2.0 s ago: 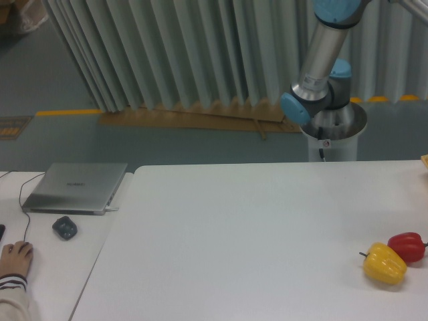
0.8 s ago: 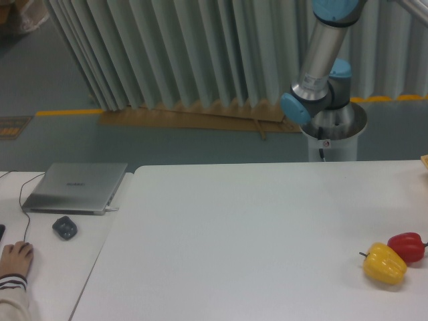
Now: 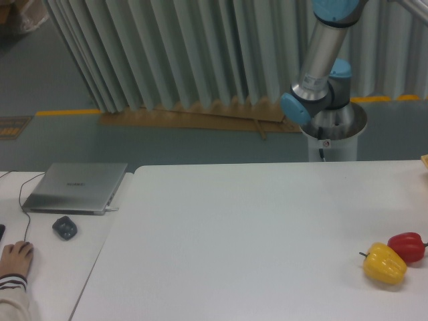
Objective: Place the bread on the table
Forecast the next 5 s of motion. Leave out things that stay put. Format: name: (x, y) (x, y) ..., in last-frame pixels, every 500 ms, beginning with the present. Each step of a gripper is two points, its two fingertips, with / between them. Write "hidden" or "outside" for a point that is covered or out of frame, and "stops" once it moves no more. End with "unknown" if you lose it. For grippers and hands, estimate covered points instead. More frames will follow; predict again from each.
piece of bread: hidden hidden hidden hidden hidden (425, 185) (406, 191) (367, 199) (339, 209) (327, 217) (326, 213)
gripper: outside outside outside outside outside outside (416, 190)/(412, 178) (373, 198)/(368, 186) (345, 208)/(339, 196) (333, 215)/(326, 204) (340, 223)/(324, 196)

